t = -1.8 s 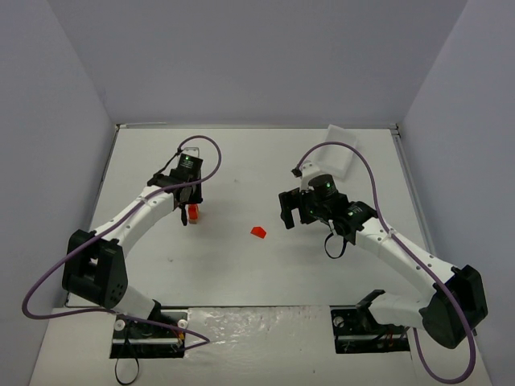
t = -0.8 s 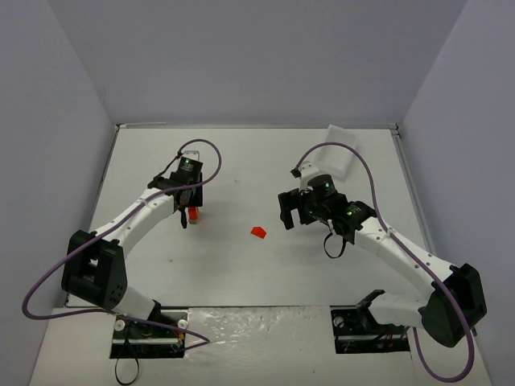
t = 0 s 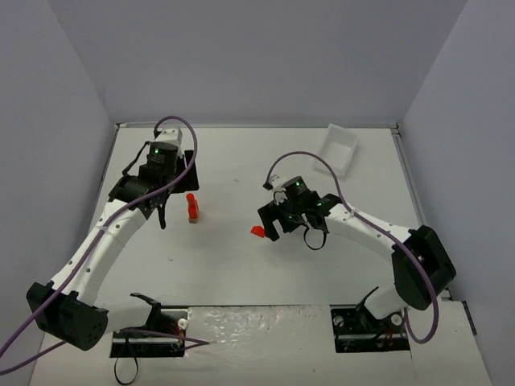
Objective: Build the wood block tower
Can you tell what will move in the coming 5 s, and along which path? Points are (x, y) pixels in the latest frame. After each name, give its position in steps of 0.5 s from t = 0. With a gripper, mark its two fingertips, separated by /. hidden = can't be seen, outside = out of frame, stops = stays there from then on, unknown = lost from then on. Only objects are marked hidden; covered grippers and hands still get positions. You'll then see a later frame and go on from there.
red triangular block: (258, 232) (259, 233) hidden (246, 241) (246, 241) (246, 241) (246, 241) (246, 241) (246, 241) (243, 238) (209, 202)
left gripper: (171, 191)/(195, 189) (167, 208)/(190, 205) (163, 218)/(187, 213) (175, 225)/(198, 222) (220, 232)/(241, 234) (244, 233)/(264, 236) (241, 237)/(262, 240) (239, 240)/(260, 243) (241, 240)/(253, 242) (238, 237)/(250, 239) (203, 203)/(214, 203)
right gripper: (274, 240)/(289, 231) (259, 247)/(273, 236) (246, 261)/(259, 250) (264, 238)/(280, 232) (310, 218)/(328, 220) (319, 223)/(336, 226) (319, 226)/(337, 229) stops

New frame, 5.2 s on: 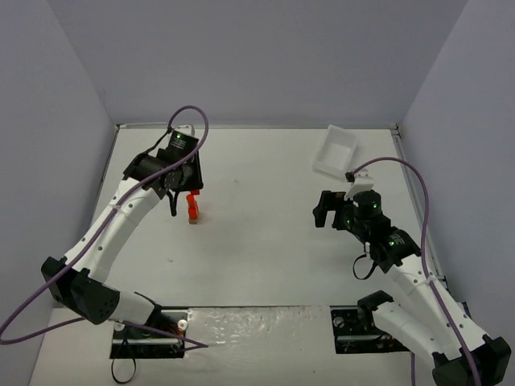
red triangular block: (195, 188) (190, 193) (187, 196) stops

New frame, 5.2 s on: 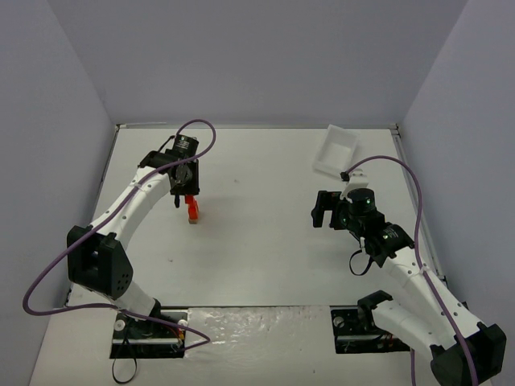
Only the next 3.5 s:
left gripper: (183, 194)/(195, 194) (183, 194)/(195, 194) (182, 194)/(197, 194) (179, 191)/(199, 191) (150, 187)/(176, 182) (104, 224)/(133, 213) (95, 248)/(123, 236) (101, 253)/(128, 242)
right gripper: (317, 227)/(336, 228) (317, 227)/(336, 228) (317, 227)/(336, 228) (317, 227)/(336, 228) (328, 208)/(348, 210) (357, 205)/(378, 210) (368, 209)/(389, 215) (367, 211)/(389, 216)

